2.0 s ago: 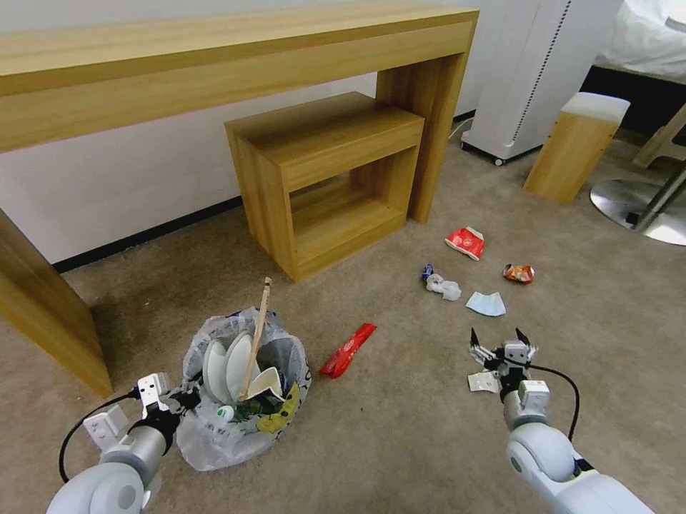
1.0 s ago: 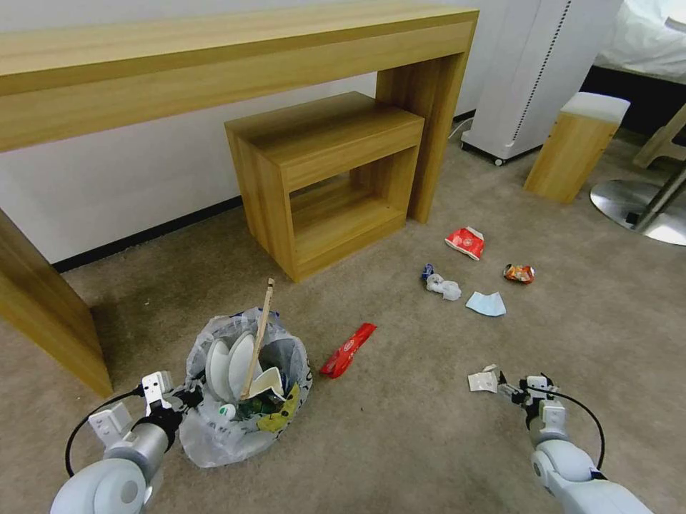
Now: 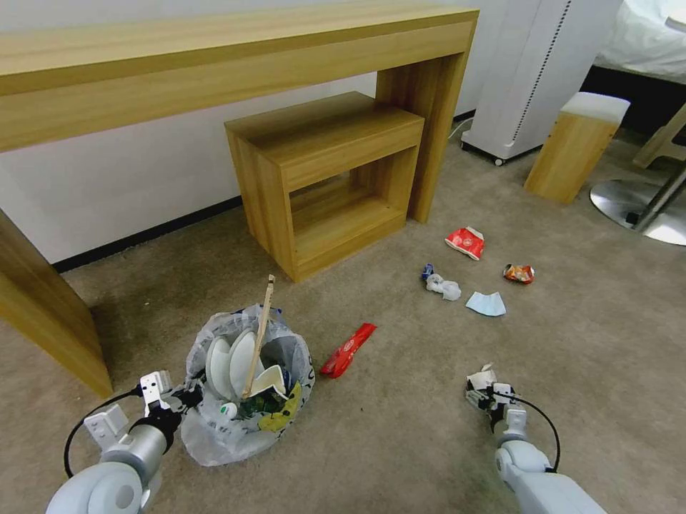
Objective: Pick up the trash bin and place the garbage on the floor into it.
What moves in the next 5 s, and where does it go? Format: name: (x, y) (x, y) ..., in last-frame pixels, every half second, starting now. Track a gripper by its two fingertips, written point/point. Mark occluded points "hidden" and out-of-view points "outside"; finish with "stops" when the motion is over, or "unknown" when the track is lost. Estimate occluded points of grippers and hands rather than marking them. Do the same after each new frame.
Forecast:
trash bin with plastic liner: (249, 384) (252, 381) (253, 382) (254, 384) (253, 384) (250, 381) (247, 379) (243, 378) (238, 379) (233, 380) (227, 380)
white paper scrap: (482, 379) (487, 374) (436, 331) (386, 288) (348, 276) (327, 308) (307, 341) hidden hidden hidden hidden
robot's left gripper: (208, 370)/(208, 370) (211, 367)/(211, 367) (208, 369)/(208, 369) (212, 370)/(212, 369) (214, 367)/(214, 366) (209, 362)/(209, 362) (210, 362)/(210, 362) (212, 362)/(212, 362) (213, 363)/(214, 362) (207, 364)/(208, 364) (181, 357)/(182, 357)
robot's right gripper: (507, 384)/(471, 381) (496, 382)/(478, 381) (478, 364)/(478, 364) (413, 299)/(413, 299) (299, 287)/(299, 287) (283, 330)/(283, 330) (293, 348)/(284, 355) (302, 344)/(275, 364) (307, 302)/(277, 317) (327, 263)/(295, 272) (388, 269)/(353, 271)

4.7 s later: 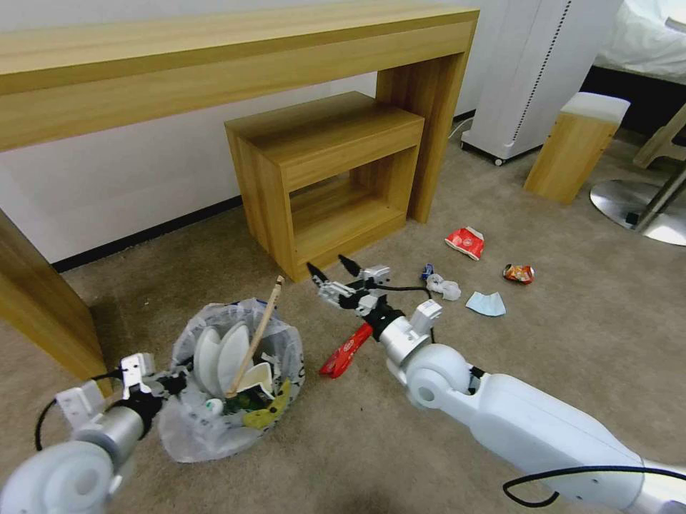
trash bin with plastic liner: (232, 380) (225, 380) (226, 381) (231, 382) (235, 380) (239, 378) (243, 377) (247, 376) (248, 377) (242, 380) (237, 383)
long red wrapper: (347, 351) (347, 351) (347, 351) (347, 351) (347, 351) (347, 351) (348, 351) (351, 351) (350, 340) (343, 313) (336, 286)
robot's left gripper: (194, 359)/(195, 359) (185, 357)/(185, 357) (191, 360)/(192, 360) (195, 362)/(195, 362) (199, 359)/(199, 359) (203, 356)/(203, 356) (204, 357)/(204, 357) (209, 356)/(209, 356) (210, 355)/(211, 355) (203, 361)/(203, 361) (198, 365)/(198, 365)
robot's right gripper: (343, 258)/(311, 266) (425, 315)/(389, 308) (414, 329)/(382, 316) (399, 345)/(369, 333) (377, 345)/(350, 338) (371, 351)/(352, 347) (371, 349)/(345, 345) (363, 351)/(351, 350) (361, 353)/(361, 353) (366, 343)/(366, 343) (358, 304)/(358, 304)

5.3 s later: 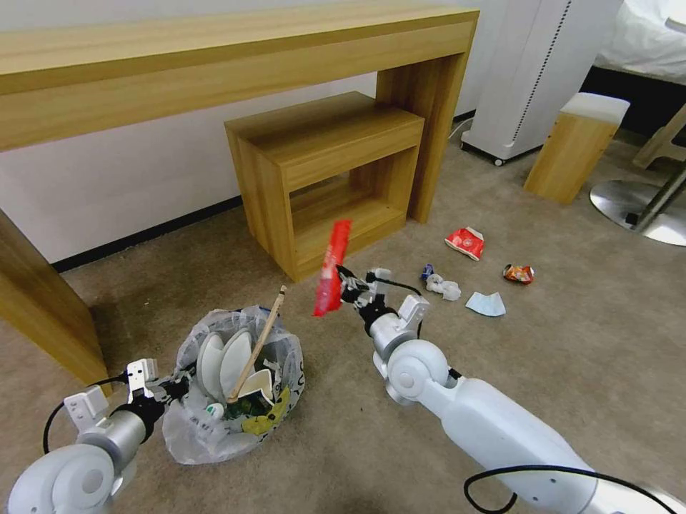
long red wrapper: (332, 270) (287, 306) (252, 338) (253, 353) (253, 359) (255, 363) (253, 367) (255, 370) (257, 373) stops
light blue face mask: (487, 304) (487, 304) (487, 304) (487, 304) (487, 304) (487, 304) (487, 304) (487, 304) (486, 304) (481, 303) (467, 299)
crumpled white and blue wrapper: (441, 284) (441, 284) (441, 284) (441, 284) (441, 284) (441, 284) (441, 284) hidden (440, 284) (436, 283) (422, 280)
robot's right gripper: (339, 267)/(338, 266) (271, 292)/(270, 292) (259, 339)/(259, 339) (262, 350)/(254, 355) (272, 334)/(242, 352) (267, 308)/(225, 328) (333, 246)/(294, 244) (481, 285)/(440, 276) (540, 328)/(493, 318) (552, 333)/(504, 325) (545, 330)/(497, 323)

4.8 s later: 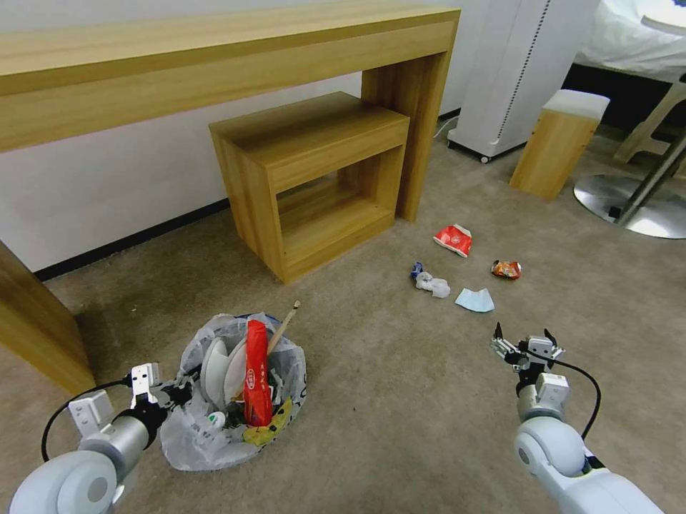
light blue face mask: (475, 301) (454, 295) (433, 289) (416, 285) (414, 284) (409, 283) (407, 283) (409, 296) (414, 315) (418, 338) (423, 369)
crumpled white and blue wrapper: (430, 282) (409, 279) (388, 275) (371, 273) (369, 272) (364, 272) (363, 272) (364, 285) (366, 303) (367, 326) (368, 354)
robot's right gripper: (546, 330)/(498, 324) (541, 329)/(494, 323) (546, 329)/(498, 323) (549, 328)/(501, 322) (546, 326)/(499, 320) (543, 328)/(496, 323) (539, 329)/(492, 325) (539, 331)/(492, 327) (540, 331)/(493, 328) (538, 332)/(491, 329) (532, 330)/(486, 328)

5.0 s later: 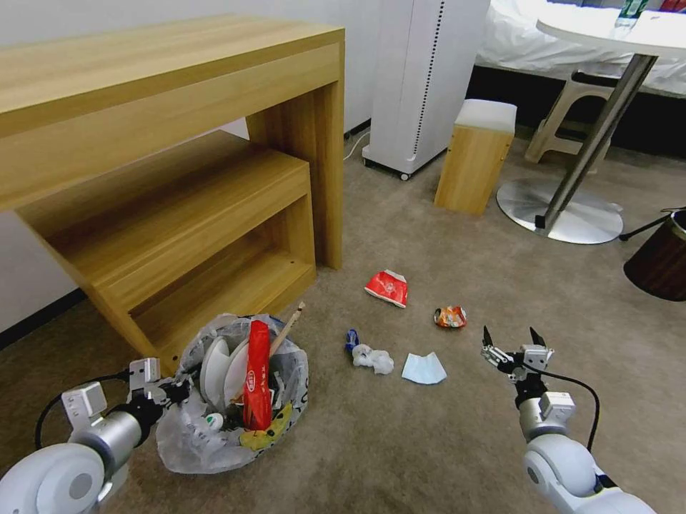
light blue face mask: (423, 369) (423, 369) (423, 369) (423, 369) (423, 369) (423, 370) (421, 370) (426, 370) (422, 341) (340, 310) (279, 339)
robot's right gripper: (532, 330)/(486, 328) (508, 330)/(469, 333) (500, 343)/(468, 346) (478, 353)/(449, 356) (434, 350)/(408, 356) (438, 367)/(412, 373) (431, 367)/(417, 370) (435, 384)/(435, 384) (434, 346)/(434, 346) (361, 286)/(361, 286) (288, 347)/(288, 347)

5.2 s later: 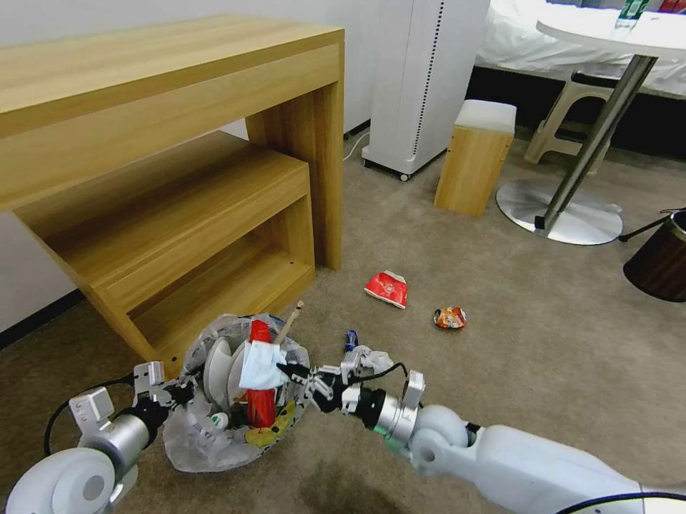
light blue face mask: (263, 365) (262, 367) (256, 373) (253, 394) (254, 399) stops
crumpled white and blue wrapper: (368, 354) (368, 354) (368, 354) (368, 354) (368, 354) (368, 354) (368, 354) (367, 355) (364, 354) (345, 336) (314, 306)
robot's right gripper: (281, 365)/(281, 366) (279, 368)/(279, 368) (265, 375)/(261, 377) (272, 369)/(250, 385) (316, 318)/(281, 331) (399, 332)/(368, 339) (419, 353)/(390, 364) (390, 361)/(366, 373) (379, 364)/(369, 369) (377, 361)/(377, 361) (326, 319)/(326, 319)

